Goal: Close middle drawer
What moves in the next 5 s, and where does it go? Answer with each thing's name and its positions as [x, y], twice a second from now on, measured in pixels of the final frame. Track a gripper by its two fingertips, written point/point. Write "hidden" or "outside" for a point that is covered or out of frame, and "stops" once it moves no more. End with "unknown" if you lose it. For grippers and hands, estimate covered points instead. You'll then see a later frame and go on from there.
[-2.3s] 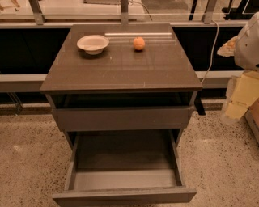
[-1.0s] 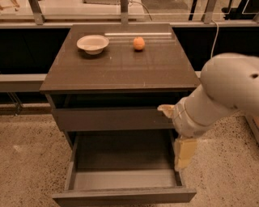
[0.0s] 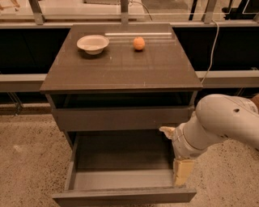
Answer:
gray drawer: [125, 166] [125, 166] [125, 166] [125, 166] [125, 166] [125, 166] [125, 162] [125, 157] [124, 152] [124, 147] [124, 145]
robot gripper: [159, 129]/[178, 186] [158, 142]/[172, 196] [156, 155]/[166, 205] [153, 163]/[163, 205] [152, 169]/[160, 205] [151, 169]/[156, 203] [147, 164]/[152, 195] [143, 158]/[148, 187] [140, 153]/[145, 179] [136, 148]/[141, 172] [135, 145]/[139, 168]

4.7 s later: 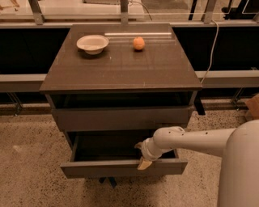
gray drawer: [124, 146] [124, 145] [124, 145] [124, 145] [124, 145] [124, 145] [124, 145] [124, 145] [124, 145] [124, 144] [124, 140]
robot gripper: [135, 146]/[140, 169] [135, 145]/[139, 167] [135, 143]/[138, 165] [136, 156]/[137, 167] [134, 173]/[135, 176] [129, 175]/[130, 178] [124, 177]/[125, 180] [118, 176]/[118, 178] [111, 174]/[112, 176] [106, 171]/[106, 174] [104, 166]/[104, 168]

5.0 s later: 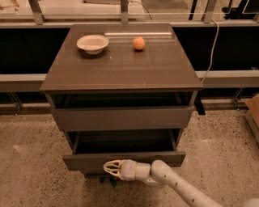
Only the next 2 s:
gray drawer: [124, 140] [124, 134] [124, 131] stops
robot gripper: [104, 166]/[104, 168] [103, 159]/[103, 162] [101, 154]/[102, 156] [101, 153]/[101, 155] [101, 159]/[102, 161]

